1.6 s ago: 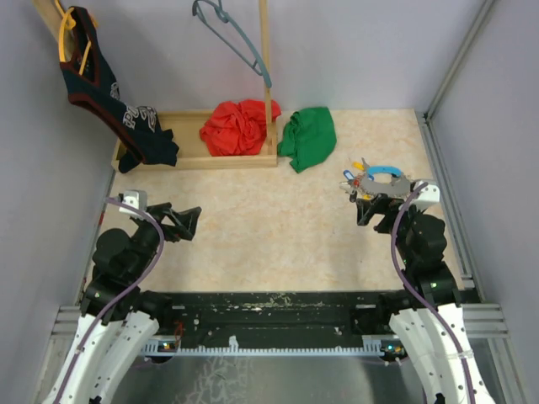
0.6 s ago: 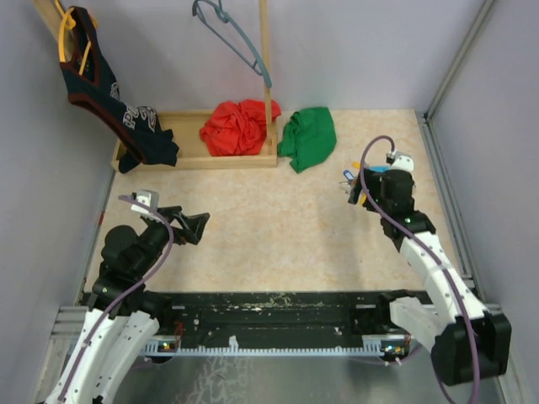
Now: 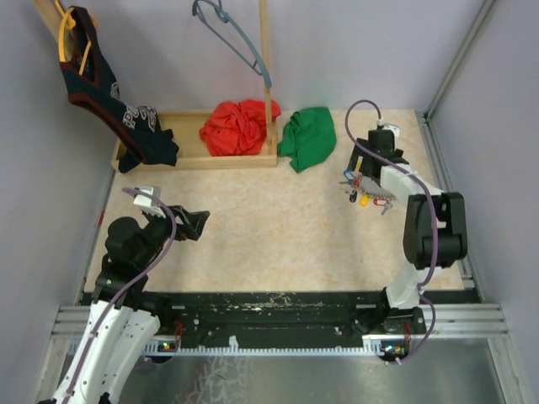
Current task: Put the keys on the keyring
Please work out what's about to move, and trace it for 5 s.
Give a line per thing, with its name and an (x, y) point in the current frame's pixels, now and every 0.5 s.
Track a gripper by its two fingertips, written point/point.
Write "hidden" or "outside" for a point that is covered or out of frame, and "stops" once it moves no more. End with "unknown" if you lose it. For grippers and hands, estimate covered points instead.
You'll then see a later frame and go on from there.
large metal keyring with blue handle and tagged keys: (378, 183) (344, 200) (310, 216) (282, 230) (281, 230) (280, 229) (278, 229) (275, 222) (271, 202) (271, 203) (266, 197)
robot's left gripper: (183, 207)/(207, 211) (183, 206)/(206, 210) (189, 208)/(210, 212) (196, 210)/(215, 212) (228, 225)/(244, 224) (246, 230)/(261, 227) (258, 230)/(271, 226) (251, 230)/(263, 226) (249, 212)/(257, 213) (258, 209)/(261, 210) (257, 201)/(257, 201)
robot's right gripper: (355, 166)/(381, 174) (351, 175)/(371, 179) (311, 197)/(325, 195) (265, 241)/(277, 233) (295, 226)/(308, 224) (299, 228)/(309, 228) (286, 229)/(293, 231) (283, 224)/(284, 225) (282, 209)/(282, 209) stops

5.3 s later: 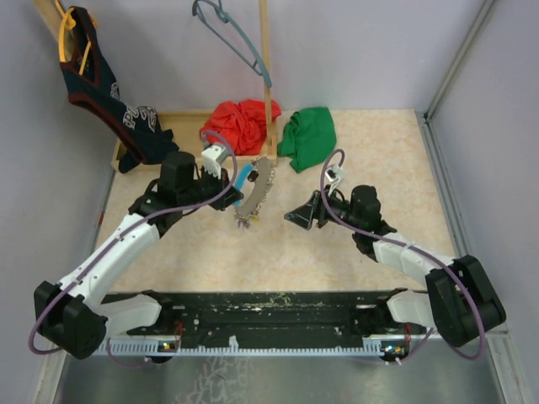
large metal keyring with blue handle and tagged keys: (253, 189) (252, 224) (251, 225) (251, 230) (254, 229) stops
robot's left gripper: (243, 195)/(243, 195) (243, 219)/(243, 219) (242, 220)/(242, 220) (241, 229)/(241, 229) (244, 228)/(244, 228) stops
robot's right gripper: (285, 215)/(295, 209) (294, 223)/(307, 209) (284, 221)/(291, 209) (278, 224)/(283, 214) (278, 226)/(281, 221) (279, 223)/(281, 220) (280, 224)/(282, 221) (282, 225)/(283, 223) (280, 226)/(281, 225) stops

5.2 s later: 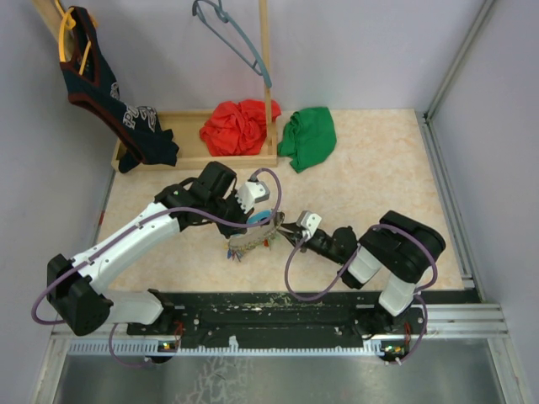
large metal keyring with blue handle and tagged keys: (255, 232) (255, 233) (256, 233) (256, 233) (256, 233) (256, 233) (256, 233) (255, 236) (254, 242) stops
robot's left gripper: (246, 231)/(246, 231) (246, 231)/(246, 231) (246, 231)/(246, 231) (246, 231)/(246, 231) (246, 231)/(246, 231) (247, 232)/(247, 232) (247, 231)/(247, 231) (249, 220)/(256, 227) (249, 212)/(261, 218) (248, 216)/(258, 226) (263, 222)/(267, 234)

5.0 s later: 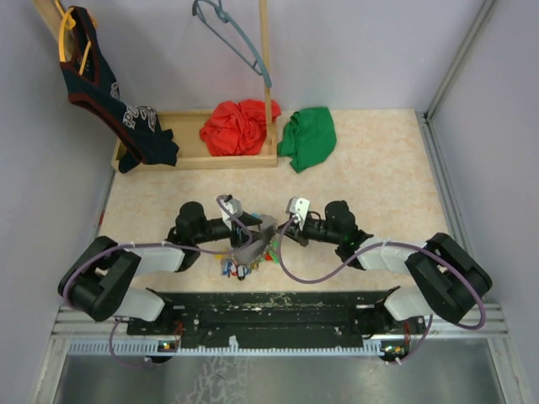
robot's left gripper: (263, 222)/(267, 234) (271, 225)/(271, 229) (274, 227)/(274, 232) (276, 229)/(276, 232) (277, 233)/(277, 233) (275, 230)/(275, 230) (264, 231)/(267, 238) (264, 241)/(268, 247) stops
robot's right gripper: (276, 229)/(277, 228) (277, 232)/(277, 232) (277, 233)/(277, 233) (277, 234)/(277, 233) (279, 237)/(279, 234) (283, 236)/(285, 230) (281, 236)/(285, 230) (283, 242)/(286, 238) (281, 243)/(282, 241) (280, 244)/(280, 242) (280, 240)/(281, 238)

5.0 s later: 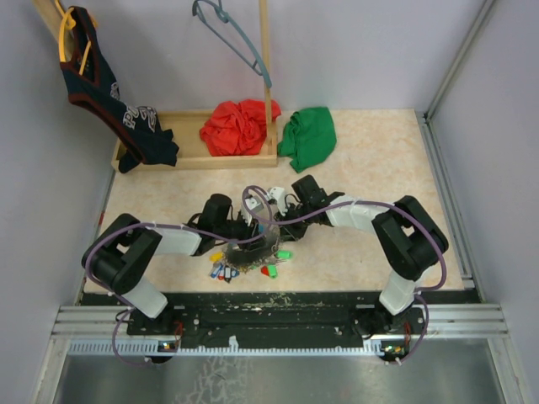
large metal keyring with blue handle and tagged keys: (252, 250) (252, 250) (250, 249) (248, 247) (246, 247) (244, 247) (244, 246) (244, 246) (242, 240) stops
robot's left gripper: (266, 240)/(268, 244) (266, 240)/(269, 243) (267, 240)/(269, 243) (265, 233)/(267, 238) (258, 219)/(260, 225) (257, 221)/(259, 226) (262, 225)/(263, 230) (265, 225)/(265, 226) stops
robot's right gripper: (280, 240)/(281, 238) (279, 243)/(280, 240) (279, 244)/(279, 244) (275, 231)/(275, 231) (267, 222)/(267, 222) (267, 226)/(267, 226) (266, 225)/(266, 225) (266, 225)/(266, 224) (269, 223)/(270, 219) (274, 221)/(274, 217) (265, 221)/(266, 217)

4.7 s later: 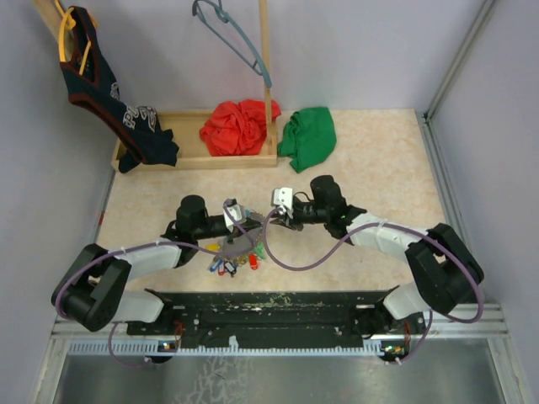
large metal keyring with blue handle and tagged keys: (239, 242) (239, 243) (239, 243) (239, 243) (239, 243) (244, 240) (251, 233) (259, 227) (256, 230) stops
robot's left gripper: (261, 224)/(261, 224) (262, 225)/(262, 225) (262, 226)/(262, 226) (262, 226)/(262, 226) (263, 227)/(263, 227) (263, 228)/(263, 228) (246, 209)/(250, 218) (249, 209)/(253, 218) (252, 211)/(254, 218) (254, 216)/(255, 220) (253, 216)/(254, 220)
robot's right gripper: (269, 222)/(270, 217) (263, 223)/(263, 219) (269, 225)/(269, 220) (267, 227)/(267, 222) (267, 230)/(267, 226) (263, 228)/(263, 228) (260, 220)/(260, 219) (255, 211)/(255, 210) (254, 213)/(254, 212) stops

